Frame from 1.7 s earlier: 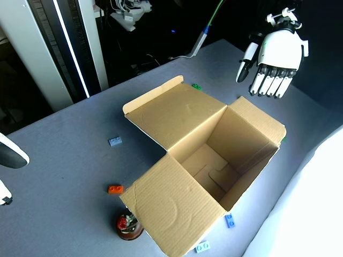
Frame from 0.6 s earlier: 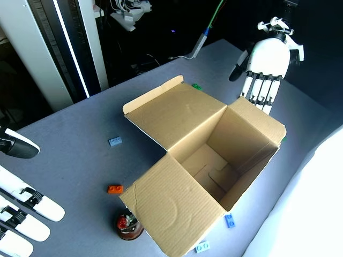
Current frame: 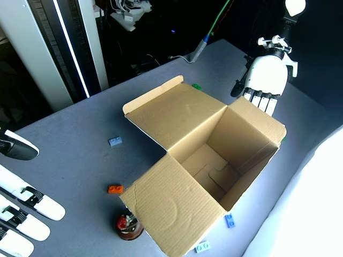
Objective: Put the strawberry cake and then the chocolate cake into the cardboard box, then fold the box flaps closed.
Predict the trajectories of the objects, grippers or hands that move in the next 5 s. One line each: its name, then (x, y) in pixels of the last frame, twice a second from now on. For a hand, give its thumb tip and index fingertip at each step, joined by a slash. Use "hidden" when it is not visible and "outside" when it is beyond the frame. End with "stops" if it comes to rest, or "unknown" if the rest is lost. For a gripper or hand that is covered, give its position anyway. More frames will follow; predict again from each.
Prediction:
strawberry cake: hidden hidden hidden hidden hidden hidden hidden (277, 107) (285, 94) (274, 98) (263, 102)
right hand: (233, 95)/(243, 109) (235, 100)/(244, 115) (237, 105)/(244, 122) (239, 109)/(245, 127) (240, 112)/(245, 127) (241, 114)/(244, 126) (257, 115)/(263, 131) (270, 102)/(281, 120) (275, 91)/(289, 105) (262, 95)/(268, 111) (250, 98)/(247, 117)

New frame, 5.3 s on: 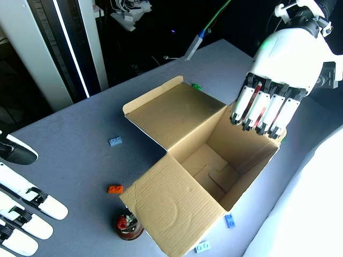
strawberry cake: (256, 105) (251, 128) (212, 165) (209, 160) (210, 155) stops
chocolate cake: (129, 225) (129, 225) (129, 225) (129, 225) (129, 225) (129, 225) (129, 225) (127, 223) (125, 220) (122, 217) (116, 205)
left hand: (36, 158)/(66, 215) (41, 156)/(71, 211) (44, 154)/(72, 212) (75, 155)/(96, 229) (99, 158)/(117, 234) (106, 177)/(125, 249) (111, 194)/(142, 253) (114, 199)/(143, 247) (117, 201)/(139, 238) (120, 204)/(136, 230) (117, 194)/(131, 218)
right hand: (242, 101)/(235, 121) (236, 119)/(229, 143) (213, 122)/(211, 170) (217, 113)/(229, 172) (243, 96)/(268, 147) (253, 77)/(277, 121) (246, 75)/(264, 112) (240, 77)/(257, 109) (234, 77)/(251, 107) (228, 78)/(245, 104) (226, 79)/(244, 104)

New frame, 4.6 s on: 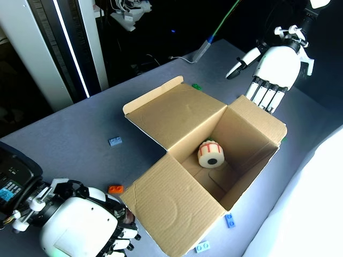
chocolate cake: (122, 217) (114, 202) (107, 188) (93, 182) (84, 183) (92, 178) hidden hidden hidden hidden hidden
left hand: (121, 204)/(135, 228) (116, 191)/(130, 216) (111, 178)/(125, 204) (97, 172)/(112, 198) (85, 170)/(102, 196) (118, 160)/(139, 182) (180, 141)/(200, 156) (213, 132)/(230, 144) (210, 137)/(241, 153) (193, 123)/(250, 148) (162, 129)/(217, 177)

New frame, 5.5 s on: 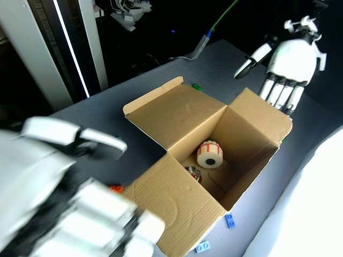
cardboard box: (203, 160) (203, 160) (202, 160) (201, 160) (201, 160) (200, 160) (202, 157) (205, 152) stops
left hand: (125, 148)/(161, 229) (82, 182)/(113, 256) (72, 191)/(98, 256) (79, 194)/(103, 250) (101, 190)/(127, 235) (123, 180)/(148, 226) (139, 165)/(168, 215) (154, 138)/(195, 185) (166, 124)/(209, 154) (164, 131)/(205, 165) (151, 130)/(191, 183)
right hand: (235, 78)/(257, 106) (239, 73)/(263, 111) (229, 74)/(249, 117) (214, 80)/(227, 123) (204, 87)/(213, 129) (201, 89)/(211, 132) (210, 88)/(223, 131) (230, 84)/(251, 127) (242, 82)/(263, 122) (231, 81)/(243, 116) (210, 75)/(219, 102)

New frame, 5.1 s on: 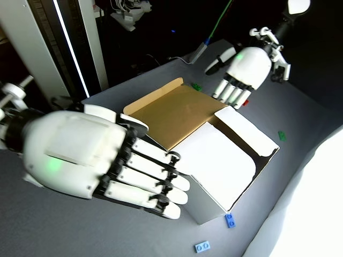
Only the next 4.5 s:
cardboard box: (206, 150) (206, 149) (206, 148) (217, 149) (221, 161) (220, 164) stops
left hand: (148, 130)/(189, 187) (101, 143)/(130, 208) (70, 148)/(93, 222) (71, 146)/(93, 223) (72, 146)/(95, 223) (71, 147)/(94, 224) (68, 148)/(90, 225) (65, 150)/(84, 226) (60, 148)/(71, 219) (53, 135)/(31, 179)
right hand: (206, 73)/(214, 99) (191, 68)/(196, 92) (181, 65)/(188, 87) (188, 53)/(188, 90) (201, 72)/(214, 116) (211, 96)/(233, 141) (222, 97)/(247, 142) (235, 88)/(263, 130) (242, 78)/(270, 115) (230, 66)/(247, 85)

